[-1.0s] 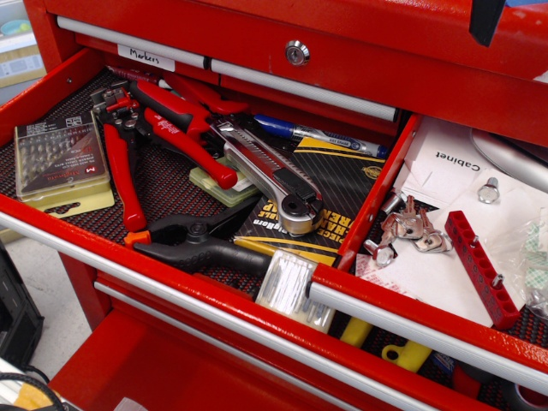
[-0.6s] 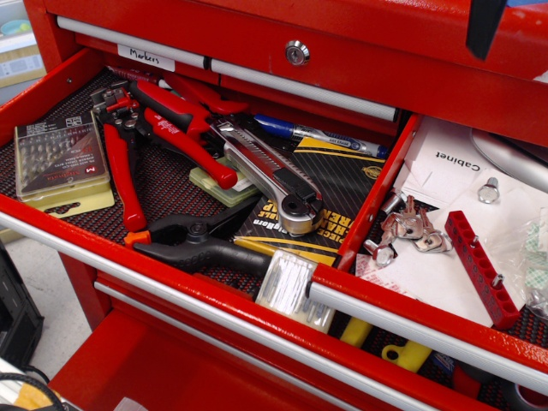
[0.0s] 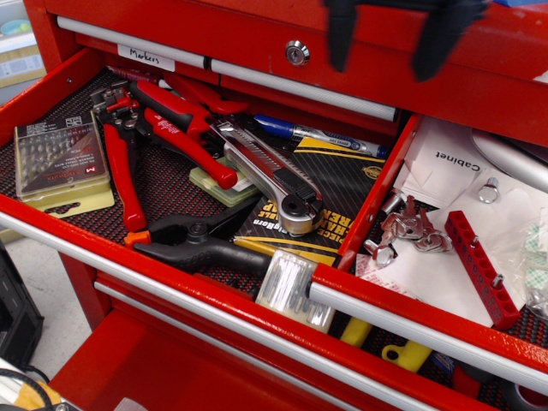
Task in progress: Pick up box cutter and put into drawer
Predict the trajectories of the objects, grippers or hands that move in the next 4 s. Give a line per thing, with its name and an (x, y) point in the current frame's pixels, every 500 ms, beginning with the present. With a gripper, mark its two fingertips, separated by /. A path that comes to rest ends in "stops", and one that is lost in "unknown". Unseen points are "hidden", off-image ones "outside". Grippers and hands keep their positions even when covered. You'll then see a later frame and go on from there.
silver box cutter: (272, 176) (272, 176) (272, 176) (272, 178) (274, 182) (278, 149) (324, 125) (403, 187) (482, 248)
red bit holder: (481, 269) (481, 269) (481, 269) (481, 269) (481, 269) (481, 269) (481, 269) (465, 270) (449, 271)
black robot gripper: (338, 71)/(421, 80) (269, 116)/(343, 125) (252, 150)/(322, 153) (245, 176)/(314, 173) (252, 197)/(313, 192) (250, 167)/(313, 169) (287, 139)/(349, 142) (393, 187)/(449, 185) (498, 235)/(546, 228)

